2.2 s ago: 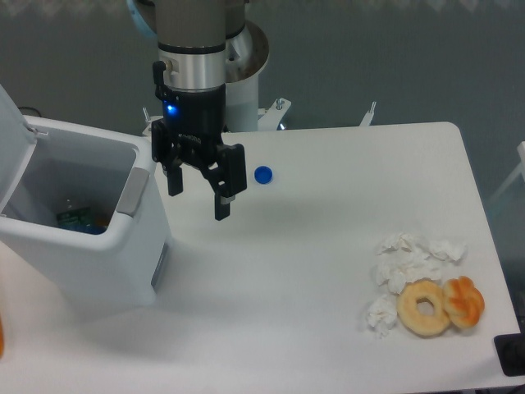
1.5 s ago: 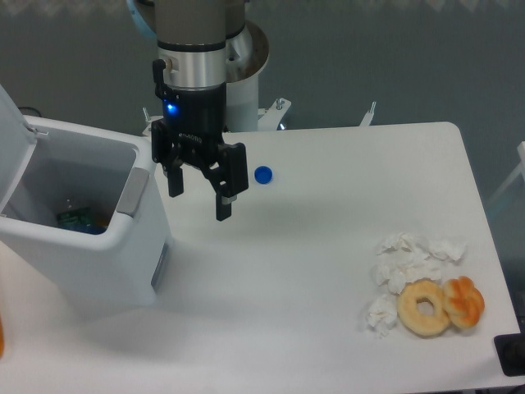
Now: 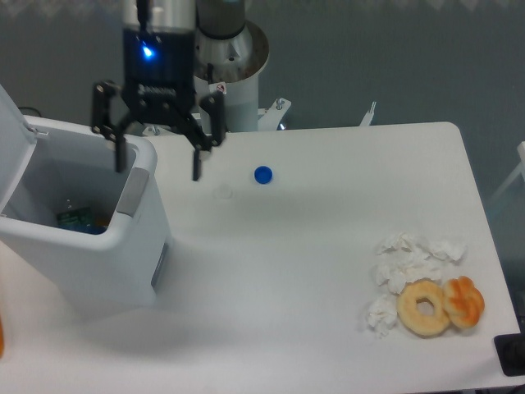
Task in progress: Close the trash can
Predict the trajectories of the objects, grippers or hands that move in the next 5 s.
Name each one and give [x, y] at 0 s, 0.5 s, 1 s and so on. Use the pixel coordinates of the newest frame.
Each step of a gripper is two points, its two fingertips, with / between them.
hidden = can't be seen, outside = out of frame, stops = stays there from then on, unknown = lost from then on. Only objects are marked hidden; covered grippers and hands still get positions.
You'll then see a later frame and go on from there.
white trash can lid: [10, 146] [10, 146] [10, 146] [10, 146] [10, 146] [10, 146] [10, 146] [9, 143] [15, 144] [28, 152] [41, 160]
gripper: [197, 180]/[126, 173] [93, 123]/[14, 95] outside outside outside outside outside outside outside outside [31, 173]/outside

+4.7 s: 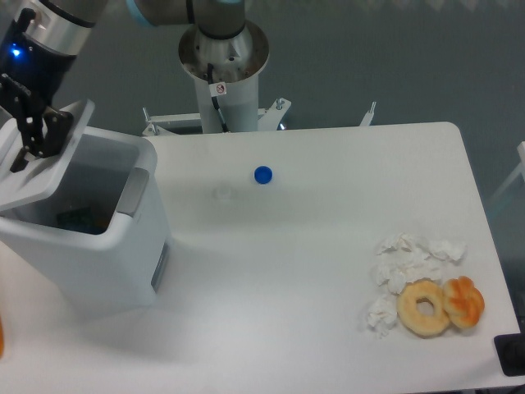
white trash can lid: [35, 156] [45, 163] [50, 167] [55, 172] [58, 176] stops
gripper: [14, 169]/outside [44, 179]/outside [68, 187]/[17, 149] [92, 197]/[43, 160] [93, 197]/[43, 160] [92, 197]/[44, 160] [92, 198]/[44, 161] [92, 199]/[45, 162] [92, 200]/[46, 163] [92, 195]/[46, 159] [92, 185]/[46, 149]

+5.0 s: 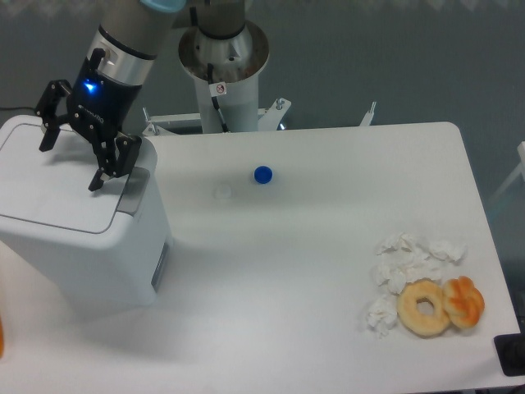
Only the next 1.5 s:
gripper: [92, 185]/[46, 149] [93, 183]/[47, 147] [147, 173]/[90, 142] [287, 175]/[228, 163]

